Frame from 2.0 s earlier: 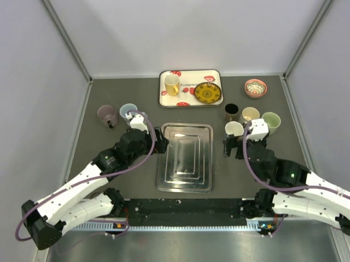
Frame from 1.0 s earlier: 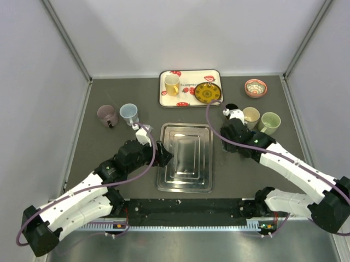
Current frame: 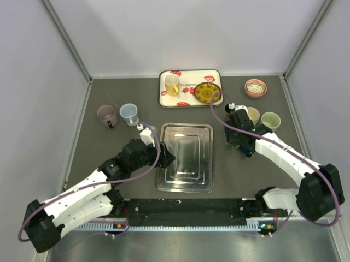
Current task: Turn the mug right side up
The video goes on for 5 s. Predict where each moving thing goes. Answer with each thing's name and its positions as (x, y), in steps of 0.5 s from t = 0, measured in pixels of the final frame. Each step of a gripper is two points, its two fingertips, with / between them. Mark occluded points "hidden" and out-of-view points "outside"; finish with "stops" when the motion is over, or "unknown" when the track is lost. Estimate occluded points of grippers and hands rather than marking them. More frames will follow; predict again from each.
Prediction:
grey-blue mug with white interior: (234, 134) (232, 132) (232, 133) (219, 129) (198, 118) (186, 120) (184, 123) (185, 122) (187, 120) (187, 120) (181, 122)
robot's left gripper: (162, 154)/(175, 157) (163, 155)/(175, 158) (163, 155)/(176, 157) (163, 152)/(175, 153) (177, 146)/(184, 147) (189, 137)/(190, 138) (190, 136)/(191, 135) (188, 134)/(189, 134) (191, 132)/(191, 132) (191, 133)/(191, 132) (185, 134)/(185, 135)
robot's right gripper: (228, 140)/(239, 140) (233, 140)/(234, 140) (234, 142)/(235, 141) (228, 143)/(230, 143) (201, 125)/(202, 125) (192, 131)/(193, 131) (191, 135)/(192, 135) (193, 136)/(193, 136) (194, 135)/(194, 135) (193, 135)/(193, 135) (191, 144)/(193, 142)

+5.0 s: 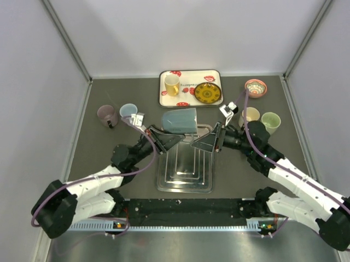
grey-blue mug with white interior: (180, 122) (173, 124) (172, 129) stops
robot's left gripper: (184, 134)/(184, 135) (171, 129)/(172, 130) (166, 141)/(167, 141) (168, 140)/(170, 140) (167, 137)/(169, 137) (158, 133)/(173, 136) (149, 135)/(167, 136) (160, 143)/(175, 145) (163, 143)/(177, 145) (165, 145)/(179, 147) (167, 145)/(180, 147)
robot's right gripper: (191, 144)/(193, 142) (210, 148)/(217, 145) (216, 152)/(226, 149) (219, 153)/(228, 151) (220, 153)/(230, 151) (222, 153)/(233, 152) (242, 138)/(256, 140) (242, 151)/(254, 153) (246, 151)/(255, 154) (247, 150)/(253, 151) (249, 150)/(250, 150)

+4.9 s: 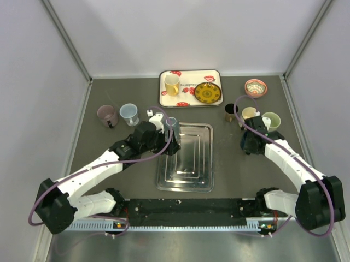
dark blue mug: (248, 143) (244, 140) (232, 135) (207, 116) (201, 118) (202, 117) (206, 118) (207, 119) (209, 119) (208, 119) (199, 123)
robot's left gripper: (166, 145)/(179, 147) (167, 145)/(179, 147) (164, 142)/(179, 142) (180, 137)/(186, 140) (203, 136)/(203, 140) (204, 131)/(204, 133) (207, 131)/(206, 131) (207, 131)/(207, 131) (208, 131)/(208, 131) (206, 131)/(207, 131) (192, 132)/(193, 132)
robot's right gripper: (249, 150)/(250, 150) (246, 149)/(247, 149) (233, 146)/(234, 146) (211, 129)/(211, 129) (207, 132)/(207, 132) (207, 132)/(207, 132) (210, 133)/(210, 133) (210, 134)/(210, 134) (211, 136)/(211, 135) (208, 145)/(210, 144) (227, 143)/(233, 141)

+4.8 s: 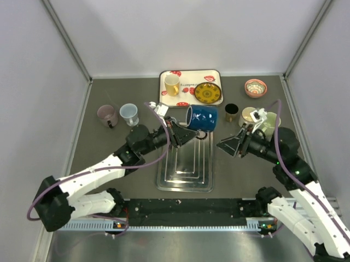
dark blue mug: (202, 119) (190, 133) (194, 135) hidden hidden hidden (191, 130) stops
robot's left gripper: (198, 131)/(198, 132) (182, 143)/(183, 143) (187, 141)/(188, 142) (184, 142)/(185, 142) (184, 138)/(186, 139) (183, 134)/(194, 136) (180, 138)/(192, 142) (168, 144)/(179, 148) stops
robot's right gripper: (216, 143)/(221, 141) (236, 146)/(244, 145) (236, 148)/(244, 147) (236, 148)/(245, 148) (236, 148)/(244, 148) (237, 146)/(246, 147) (227, 132)/(236, 133) (227, 119)/(235, 120) (230, 116)/(236, 117) (230, 116)/(234, 116) (231, 116)/(233, 116)

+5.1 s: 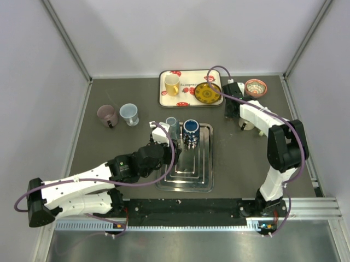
brown striped mug: (231, 112) (232, 112) (226, 116) (213, 126) (210, 132) (208, 136) (202, 144) (200, 143) (200, 140) stops
robot's left gripper: (170, 145)/(181, 149) (168, 144)/(179, 147) (171, 145)/(182, 146) (198, 143)/(208, 146) (212, 143)/(217, 146) (210, 151)/(213, 154) (190, 155)/(193, 159) (191, 160)/(195, 163) (204, 160)/(208, 162) (207, 150)/(210, 151) (207, 148)/(211, 150)
robot's right gripper: (232, 116)/(232, 116) (232, 115)/(232, 115) (228, 121)/(228, 121) (221, 130)/(222, 130) (220, 133)/(220, 133) (218, 136)/(218, 136) (213, 145)/(213, 146) stops

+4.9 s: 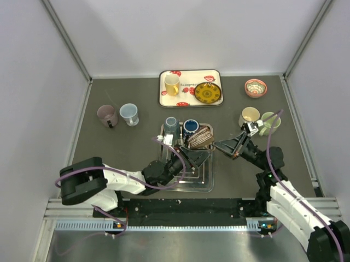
brown striped mug: (201, 138) (202, 140) (204, 137) (205, 135) (206, 135) (212, 124) hidden hidden hidden hidden hidden
robot's left gripper: (207, 149)/(211, 150) (206, 147)/(210, 148) (208, 147)/(210, 148) (210, 146)/(210, 146) (210, 145)/(210, 145) (206, 135)/(206, 135) (210, 142)/(210, 142) (205, 140)/(205, 140) (204, 140)/(204, 140) (200, 139)/(204, 140) (198, 136)/(207, 137)
robot's right gripper: (213, 143)/(213, 143) (212, 147)/(212, 148) (212, 148)/(212, 148) (212, 147)/(212, 147) (213, 147)/(215, 148) (229, 149)/(236, 152) (243, 149)/(252, 152) (246, 151)/(254, 154) stops

